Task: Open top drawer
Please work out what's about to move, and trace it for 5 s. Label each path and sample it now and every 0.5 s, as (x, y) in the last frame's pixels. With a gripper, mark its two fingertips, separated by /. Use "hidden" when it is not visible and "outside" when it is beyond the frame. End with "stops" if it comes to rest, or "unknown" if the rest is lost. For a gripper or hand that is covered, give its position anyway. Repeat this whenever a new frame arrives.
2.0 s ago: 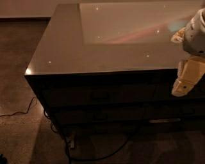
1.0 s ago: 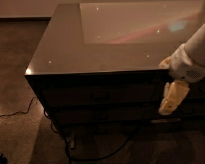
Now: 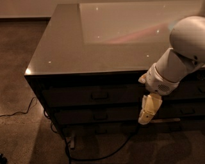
robot gripper with yellow fingers: (141, 123)/(139, 80) (132, 121)/(134, 80) (124, 119)/(128, 81) (116, 119)/(122, 82) (109, 118)/(116, 83) (108, 116)/(116, 84) (107, 115)/(115, 86) (106, 115)/(115, 86) (104, 113)/(113, 85) (104, 113)/(112, 85) (105, 110)/(112, 87)

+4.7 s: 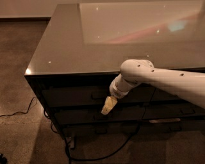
grey drawer with metal handle: (99, 94) (99, 95) (99, 96) (99, 98) (99, 99) (100, 100) (100, 101) (100, 103) stops
green chip bag: hidden hidden hidden (101, 77) (101, 78) (101, 79) (101, 81) (101, 83) (102, 84) stops
robot gripper with yellow fingers: (103, 113)/(112, 85) (105, 109)/(111, 88) (107, 104)/(111, 92) (108, 102)/(111, 94) (108, 103)/(111, 96) (108, 104)/(110, 97) (107, 107)/(110, 98) (106, 114)/(111, 94) (106, 120)/(111, 89) (107, 123)/(113, 89) (112, 128)/(119, 94)

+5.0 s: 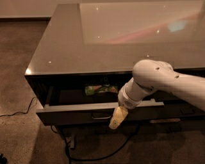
grey drawer with metal handle: (100, 104) (100, 104) (100, 104) (100, 104) (100, 104) (100, 105) (100, 107) (101, 109) (101, 111) stops
green chip bag: (102, 85) (102, 85) (102, 85) (102, 85) (102, 85) (102, 86) (102, 88) (102, 91) (102, 93) stops
robot gripper with yellow fingers: (112, 128)/(119, 94) (111, 133)/(119, 99) (110, 137)/(117, 102) (109, 138)/(116, 105) (108, 135)/(115, 107) (110, 127)/(113, 114) (111, 122)/(112, 117) (111, 122)/(113, 117) (111, 124)/(113, 117) (111, 124)/(113, 117) (111, 128)/(113, 116)

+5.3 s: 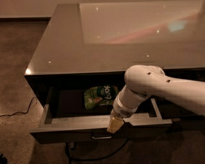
grey drawer with metal handle: (101, 114) (101, 117) (101, 118) (101, 118) (101, 118) (101, 118) (101, 118) (101, 118) (101, 118) (101, 120) (102, 121)
green chip bag: (102, 96) (102, 100) (102, 101) (102, 101) (102, 101) (102, 101) (102, 101) (103, 101) (103, 102) (103, 104) (103, 105)
robot gripper with yellow fingers: (110, 132)/(113, 114) (110, 139)/(114, 108) (112, 138)/(116, 105) (114, 133)/(118, 104) (115, 123)/(119, 108) (117, 118)/(119, 112) (118, 119)/(119, 115) (118, 122)/(119, 119) (119, 126)/(120, 122) (119, 129)/(120, 125) (120, 131)/(120, 127)

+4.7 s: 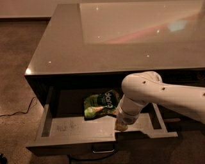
green chip bag: (103, 105) (103, 105) (103, 105) (103, 106) (103, 106) (103, 106) (103, 106) (103, 106) (103, 106) (103, 107) (103, 110)
robot gripper with yellow fingers: (119, 130)/(119, 127) (120, 131)/(121, 127) (122, 132)/(122, 128) (123, 133)/(124, 130) (124, 133)/(124, 130) (123, 132)/(123, 129) (121, 132)/(122, 129) (120, 134)/(121, 131) (124, 134)/(124, 131) (127, 135)/(127, 131) (130, 138)/(130, 135)

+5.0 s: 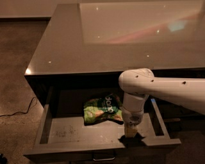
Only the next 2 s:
grey drawer with metal handle: (102, 124) (102, 124) (102, 124) (102, 127) (103, 134)
green chip bag: (103, 110) (103, 110) (103, 110) (104, 113) (104, 123)
robot gripper with yellow fingers: (130, 138)/(130, 135) (131, 137)/(131, 133) (131, 136)/(131, 133) (131, 140)/(131, 129) (132, 150)/(133, 117)

